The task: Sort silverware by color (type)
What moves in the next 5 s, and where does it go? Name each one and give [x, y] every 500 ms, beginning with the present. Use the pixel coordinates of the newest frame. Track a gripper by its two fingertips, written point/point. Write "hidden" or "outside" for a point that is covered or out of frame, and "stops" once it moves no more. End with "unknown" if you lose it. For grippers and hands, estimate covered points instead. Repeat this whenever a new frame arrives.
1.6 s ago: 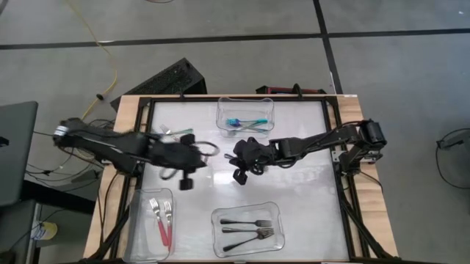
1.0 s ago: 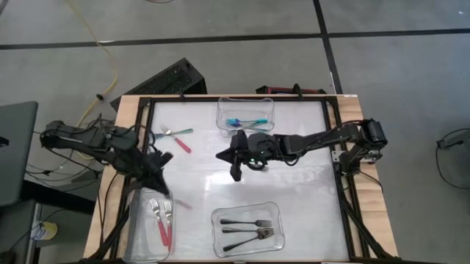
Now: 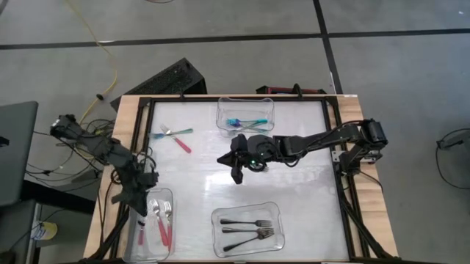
pink-handled fork: [142, 224] [147, 226] [152, 228] [157, 230] [162, 230] stops
robot's left gripper: [146, 216]/[146, 216] [156, 215]/[156, 215] [157, 212]/[159, 213] [157, 214]/[156, 214] [198, 176]/[197, 180] [195, 136]/[198, 142] [177, 134]/[179, 140] [172, 130]/[173, 137] [170, 129]/[172, 136] [178, 133]/[180, 139] [174, 145]/[176, 151]
robot's right gripper: [217, 161]/[217, 159] [218, 162]/[219, 161] [219, 162]/[220, 161] [219, 162]/[220, 161] [219, 160]/[219, 159] [223, 175]/[223, 175] [231, 180]/[231, 179] [231, 174]/[231, 173] [230, 170]/[230, 170] [230, 170]/[230, 170] [250, 172]/[250, 171]

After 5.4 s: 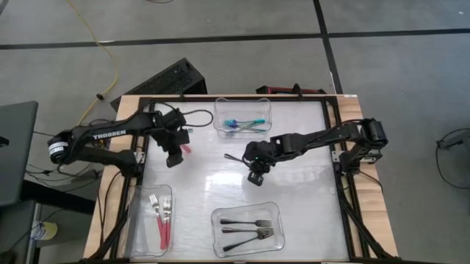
black fork: [246, 163] [244, 165] [243, 168] [243, 178] [246, 216] [246, 227] [248, 236] stops
robot's left gripper: [182, 154]/[184, 159] [184, 162]/[186, 168] [184, 167]/[185, 174] [181, 151]/[182, 158] [182, 152]/[181, 160] [182, 156]/[181, 164] [182, 155]/[181, 163] [178, 139]/[180, 145] [180, 127]/[182, 133] [170, 127]/[172, 134] [177, 122]/[178, 129]
robot's right gripper: [249, 171]/[250, 169] [247, 171]/[250, 163] [251, 170]/[251, 170] [248, 177]/[249, 176] [250, 222]/[250, 222] [255, 230]/[255, 228] [253, 229]/[254, 220] [270, 201]/[270, 193] [279, 182]/[279, 175] [283, 176]/[282, 169] [281, 174]/[280, 166]

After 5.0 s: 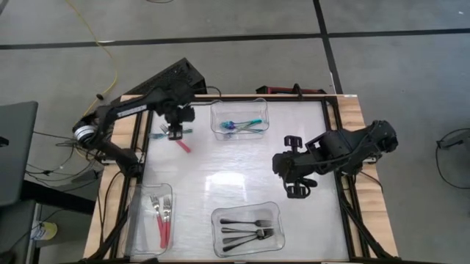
pink-handled fork: [176, 139] [176, 139] [176, 139] [176, 139] [186, 140] [188, 140] [170, 168] [153, 196] [147, 213] [150, 220] [152, 223]
iridescent blue-green fork: [171, 133] [171, 133] [171, 133] [171, 133] [174, 145] [170, 158] stops
robot's left gripper: [177, 122]/[178, 129] [176, 141]/[173, 148] [178, 139]/[174, 145] [179, 141]/[177, 144] [189, 143]/[188, 144] [197, 141]/[196, 142] [190, 161]/[189, 161] [151, 203]/[150, 204] [147, 209]/[145, 209] [150, 213]/[148, 214] [152, 212]/[144, 216]
robot's right gripper: [281, 174]/[280, 166] [277, 175]/[277, 168] [276, 172]/[276, 165] [276, 173]/[276, 166] [275, 173]/[276, 166] [273, 179]/[274, 171] [267, 178]/[268, 171] [250, 166]/[252, 159] [244, 173]/[246, 167] [247, 183]/[248, 176] [253, 191]/[254, 184]

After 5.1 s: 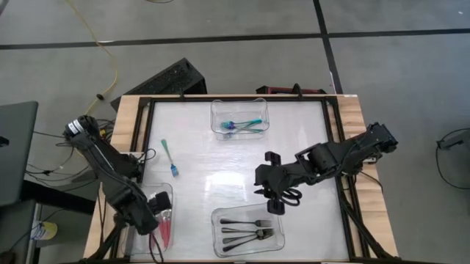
iridescent blue-green fork: [170, 158] [170, 158] [170, 158] [170, 158] [170, 158] hidden hidden [209, 143] [227, 133] [239, 117] [241, 114]
robot's left gripper: [154, 213]/[145, 219] [197, 167]/[194, 177] [193, 145]/[189, 153] [181, 152]/[175, 157] [169, 157]/[163, 162] [170, 162]/[164, 166] [181, 159]/[180, 160] [217, 151]/[217, 151] [232, 154]/[232, 154] [243, 106]/[243, 106] [237, 108]/[237, 108]
robot's right gripper: [255, 192]/[255, 185] [258, 194]/[257, 186] [259, 196]/[259, 188] [259, 195]/[258, 188] [261, 198]/[260, 191] [260, 197]/[260, 190] [259, 193]/[259, 186] [261, 178]/[262, 171] [287, 182]/[286, 174] [290, 184]/[290, 175] [290, 182]/[290, 174]

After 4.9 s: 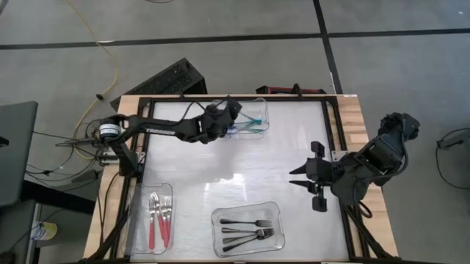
iridescent blue-green fork: [242, 114] [240, 110] [242, 119] [244, 125] stops
robot's left gripper: [238, 108]/[238, 108] [232, 105]/[232, 105] [232, 107]/[233, 103] [244, 94]/[246, 92] [230, 115]/[233, 119] [190, 127]/[190, 132] [166, 139]/[166, 139] [172, 142]/[172, 142] [176, 144]/[176, 144] [181, 149]/[181, 149] [184, 156]/[184, 156]
robot's right gripper: [290, 182]/[290, 173] [294, 184]/[294, 176] [295, 183]/[295, 175] [296, 183]/[295, 175] [294, 192]/[293, 184] [245, 167]/[245, 165] [268, 129]/[268, 129] [283, 137]/[283, 137] [290, 140]/[290, 140] [292, 145]/[292, 144] [292, 151]/[292, 150]

